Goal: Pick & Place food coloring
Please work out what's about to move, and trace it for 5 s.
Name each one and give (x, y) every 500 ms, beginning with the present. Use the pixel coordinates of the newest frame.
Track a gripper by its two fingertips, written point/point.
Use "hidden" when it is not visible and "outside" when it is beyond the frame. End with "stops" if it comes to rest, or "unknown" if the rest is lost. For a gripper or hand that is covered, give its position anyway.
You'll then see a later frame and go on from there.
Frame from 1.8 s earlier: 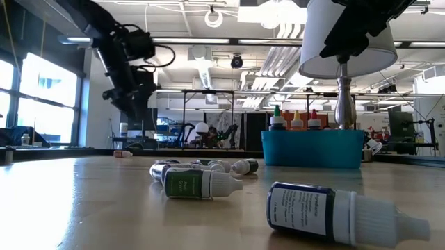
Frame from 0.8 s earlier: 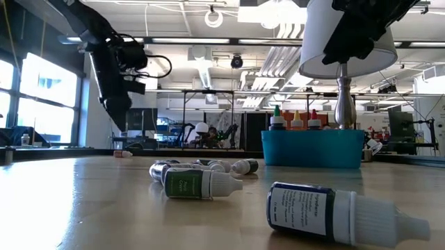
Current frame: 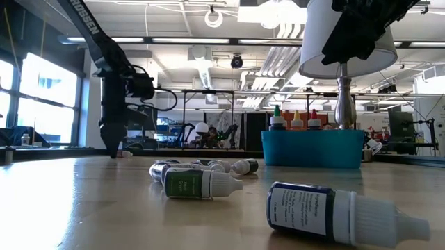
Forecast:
orange food coloring bottle: (123, 154) (129, 154) (129, 154) (134, 153) (140, 153) (145, 152) (226, 92) (287, 83) (315, 103) hidden hidden
robot's left gripper: (116, 153)/(116, 159) (120, 156)/(121, 158) (119, 155)/(123, 158) (128, 153)/(133, 157) (126, 155)/(129, 157) (143, 155)/(144, 155) (237, 90)/(238, 88) (299, 95)/(302, 94) (305, 113)/(317, 115) (256, 18)/(262, 17) outside
robot's right gripper: (323, 54)/(323, 62) (323, 55)/(323, 63) (320, 68)/(320, 75) (318, 68)/(318, 75) (318, 67)/(318, 75) (317, 67)/(318, 75) (317, 67)/(318, 75) (325, 73)/(327, 81) (338, 88)/(343, 92) (355, 115)/(359, 117) (289, 47)/(281, 56)

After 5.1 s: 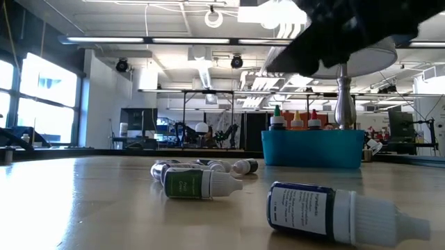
black food coloring bottle: (245, 167) (243, 167) (242, 167) (241, 167) (275, 125) (311, 113) hidden hidden hidden hidden hidden
robot's left gripper: outside outside outside outside outside outside outside outside (165, 103)/(157, 102) (186, 140)/(173, 139) (172, 177)/(154, 177)
robot's right gripper: (273, 64)/(266, 70) (243, 131)/(233, 128) (248, 156)/(237, 151) (249, 175)/(239, 171) (260, 144)/(256, 144) (321, 116)/(320, 114) (325, 132)/(324, 129) (296, 81)/(292, 84) (296, 66)/(291, 70) stops

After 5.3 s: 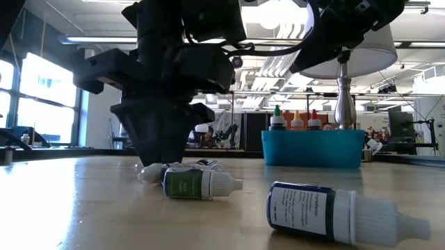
dark food coloring bottle: (156, 167) (220, 137) (284, 107) (319, 94) (310, 106) hidden hidden hidden hidden hidden hidden
green food coloring bottle: (202, 183) (202, 183) (202, 183) (202, 183) (202, 183) (202, 183) (202, 183) (202, 183) (206, 181) (266, 92) (340, 164)
robot's left gripper: (169, 184)/(153, 184) (186, 153)/(181, 154) (326, 54)/(330, 52) (316, 101)/(320, 99) (312, 104)/(323, 101) (292, 8)/outside outside outside outside outside outside
robot's right gripper: (296, 65)/(291, 70) (297, 63)/(292, 68) (352, 63)/(354, 71) (393, 89)/(396, 92) (384, 83)/(385, 88) (342, 87)/(339, 93) (261, 91)/(252, 103) (182, 146)/(183, 145) (206, 209)/(207, 199) (263, 97)/(261, 95) (321, 105)/(322, 105)

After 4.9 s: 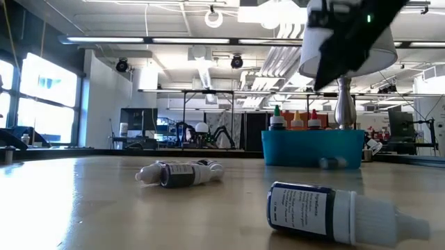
green food coloring bottle: (333, 163) (369, 166) (387, 167) (388, 167) (385, 166) (306, 90) (322, 128) hidden hidden hidden hidden
robot's left gripper: outside outside outside outside outside outside (214, 7)/outside (162, 42)/(155, 28) (65, 40)/(66, 2) outside outside
robot's right gripper: (316, 89)/(317, 88) (320, 105)/(318, 105) (382, 135)/(368, 134) (400, 173)/(384, 170) (395, 174)/(386, 172) (306, 96)/(305, 95) (325, 136)/(325, 134) (310, 127)/(310, 126) (280, 80)/(278, 80) (279, 63)/(276, 64) (280, 64)/(277, 66)

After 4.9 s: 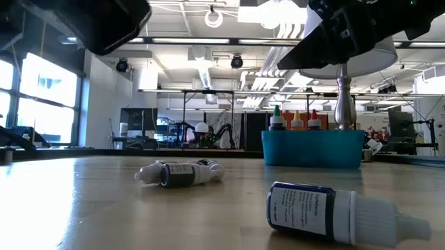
navy blue food coloring bottle: (345, 216) (345, 216) (345, 216) (345, 216) (345, 216) (345, 216) (345, 216) (345, 216) (345, 216) (351, 215) (381, 212)
white-capped food coloring bottle: hidden hidden hidden hidden (293, 79) (303, 83) (306, 107) hidden hidden hidden hidden
robot's left gripper: outside outside outside (1, 187)/(6, 187) (245, 110)/(249, 107) (307, 75)/(310, 73) (307, 110)/(313, 110) (312, 71)/(322, 69) outside outside outside
robot's right gripper: (280, 64)/(277, 66) (280, 65)/(278, 67) (280, 65)/(278, 67) (288, 56)/(284, 60) (370, 75)/(359, 82) (430, 148)/(419, 151) (427, 147)/(417, 151) (386, 95)/(376, 101) (349, 76)/(336, 84) (312, 131)/(297, 131) outside/(313, 245)

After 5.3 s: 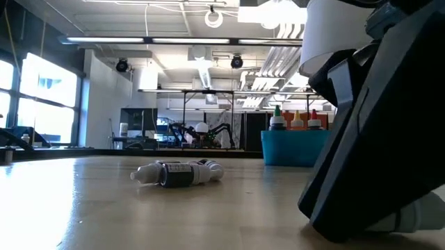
navy blue food coloring bottle: (399, 210) (359, 79) (334, 107) (330, 125) (330, 127) hidden hidden hidden hidden hidden hidden
purple food coloring bottle: (157, 174) (157, 174) (157, 174) (157, 174) (157, 174) (161, 174) (180, 177) (198, 179) (207, 180) stops
red food coloring bottle: (192, 174) (192, 174) (192, 174) (192, 174) (192, 174) (200, 175) (239, 177) (277, 178) (344, 173) (375, 170) (387, 168)
pink food coloring bottle: (207, 167) (207, 167) (207, 167) (207, 167) (207, 167) (208, 168) (213, 168) stops
robot's left gripper: outside outside outside outside outside outside (153, 128)/(161, 120) (160, 177)/(169, 176) (197, 137)/(206, 133) (193, 139)/(202, 135) (189, 141)/(197, 138)
robot's right gripper: (333, 246)/(323, 232) (322, 62)/(322, 59) (316, 116)/(318, 115) (328, 146)/(329, 145) (309, 122)/(310, 122) (300, 51)/(295, 56) (308, 69)/(302, 72) (307, 67)/(302, 71) (328, 140)/(321, 139) (328, 151)/(325, 152) (385, 149)/(385, 149)

